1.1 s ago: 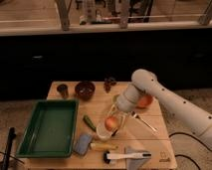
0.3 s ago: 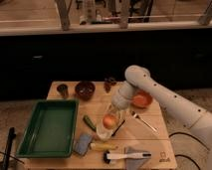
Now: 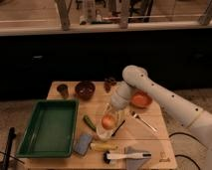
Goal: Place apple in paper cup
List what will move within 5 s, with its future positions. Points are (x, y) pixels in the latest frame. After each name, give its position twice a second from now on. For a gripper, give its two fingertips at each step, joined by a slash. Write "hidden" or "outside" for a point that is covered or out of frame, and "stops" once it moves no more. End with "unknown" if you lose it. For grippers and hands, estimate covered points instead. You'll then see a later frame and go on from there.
red apple: (108, 122) (107, 122) (107, 122) (106, 127) (104, 132) stops
robot's right gripper: (109, 121)/(108, 119) (107, 121)/(106, 119) (111, 124)/(102, 117) (117, 128)/(98, 113) (118, 129)/(99, 113) (119, 129)/(99, 114) (119, 129)/(99, 113) stops

